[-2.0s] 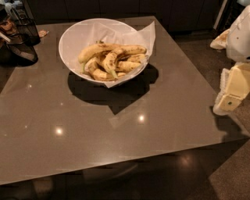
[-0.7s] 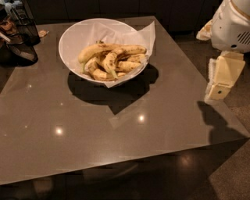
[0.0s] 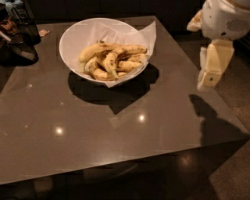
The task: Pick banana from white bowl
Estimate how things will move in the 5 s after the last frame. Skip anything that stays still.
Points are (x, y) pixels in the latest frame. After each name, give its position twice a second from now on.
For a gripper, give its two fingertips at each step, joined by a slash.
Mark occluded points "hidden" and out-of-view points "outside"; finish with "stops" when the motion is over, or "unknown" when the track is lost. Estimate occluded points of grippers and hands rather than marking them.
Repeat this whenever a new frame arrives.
robot gripper: (202, 89)/(188, 29) (188, 74)/(173, 18) (181, 68)/(165, 12) (168, 57)/(153, 7) (155, 47)/(140, 1) (143, 50)/(133, 16) (137, 54)/(129, 29) (135, 56)/(128, 33) (133, 55)/(127, 37) (132, 54)/(127, 39) (131, 56)/(126, 42)

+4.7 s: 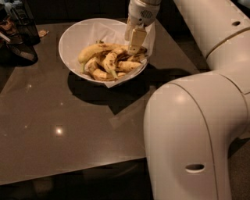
spotted yellow banana: (120, 55) (120, 55) (120, 55) (119, 55) (119, 55) (119, 55) (119, 55) (119, 55) (119, 54) (118, 51) (116, 50)
robot gripper: (131, 54)/(127, 40) (130, 56)/(126, 42) (130, 57)/(127, 45) (130, 58)/(127, 47) (130, 58)/(127, 47) (130, 58)/(127, 47) (130, 58)/(127, 47) (130, 58)/(127, 47) (130, 52)/(127, 41) (131, 43)/(127, 32) (129, 41)/(125, 29)

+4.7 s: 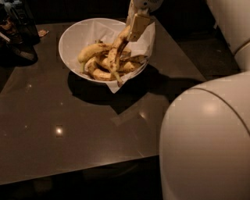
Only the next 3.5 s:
spotted yellow banana: (118, 50) (115, 50) (111, 51) (109, 51) (108, 60) (105, 72) (99, 84) (95, 94)
robot gripper: (131, 40)/(127, 29) (128, 41)/(124, 29) (126, 41)/(120, 29) (124, 42)/(118, 29) (123, 50)/(116, 37) (120, 61)/(114, 48) (116, 73)/(110, 59) (112, 82)/(106, 67)

